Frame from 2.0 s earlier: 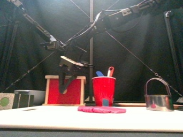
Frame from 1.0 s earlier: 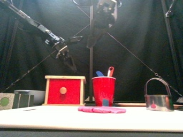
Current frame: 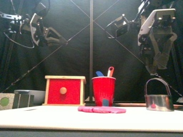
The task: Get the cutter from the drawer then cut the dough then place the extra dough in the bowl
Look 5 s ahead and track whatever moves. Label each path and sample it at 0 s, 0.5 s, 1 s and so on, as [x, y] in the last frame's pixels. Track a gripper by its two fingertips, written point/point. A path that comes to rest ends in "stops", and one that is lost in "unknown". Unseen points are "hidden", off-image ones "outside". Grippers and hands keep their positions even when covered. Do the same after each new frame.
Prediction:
round metal cutter with handle: [159, 97] [159, 95] [146, 93] [123, 90] [104, 88] [103, 92] stops
left gripper: [68, 43]/[67, 44] [65, 46]/[64, 48] [63, 50]/[62, 52] [60, 54]/[59, 55] [58, 57]/[57, 59] [58, 58]/[57, 59] [60, 60]/[59, 62] [73, 59]/[71, 61] [85, 55]/[84, 57] [85, 60]/[84, 63] [88, 62]/[87, 66]
right gripper: [162, 69]/[154, 74] [158, 81]/[154, 82] [143, 84]/[141, 83] [121, 80]/[120, 79] [102, 79]/[102, 77] [101, 83]/[101, 81] [102, 77]/[103, 75] [111, 62]/[112, 59] [121, 56]/[120, 57] [121, 59]/[116, 67] [117, 67]/[114, 78]

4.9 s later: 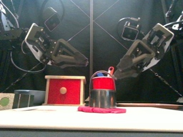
left gripper: [88, 61]/[87, 65] [91, 68]/[90, 73] [92, 75]/[90, 80] [92, 83]/[90, 87] [92, 79]/[91, 83] [95, 81]/[93, 85] [97, 85]/[94, 88] [97, 86]/[95, 89] [97, 87]/[95, 90] [98, 89]/[95, 92] [98, 90]/[96, 93]
right gripper: [117, 67]/[114, 78] [116, 69]/[114, 80] [112, 73]/[110, 83] [108, 77]/[107, 86] [109, 80]/[107, 88] [109, 81]/[108, 88] [109, 85]/[108, 88] [109, 87]/[109, 89] [108, 88]/[108, 89] [107, 89]/[108, 91] [106, 90]/[107, 92]

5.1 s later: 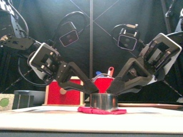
left gripper: [98, 91]/[96, 93] [99, 91]/[96, 93] [99, 91]/[96, 94] [100, 91]/[97, 94] [100, 91]/[98, 94] [102, 91]/[98, 93] [99, 91]/[97, 93] [96, 89]/[94, 91] [98, 80]/[95, 82] [93, 77]/[91, 79] [85, 94]/[83, 97]
right gripper: [106, 91]/[107, 92] [106, 91]/[107, 93] [106, 91]/[107, 93] [106, 92]/[107, 93] [106, 92]/[107, 93] [108, 91]/[109, 93] [106, 90]/[106, 92] [104, 87]/[103, 90] [103, 87]/[102, 91] [100, 86]/[99, 91] [101, 82]/[99, 90]

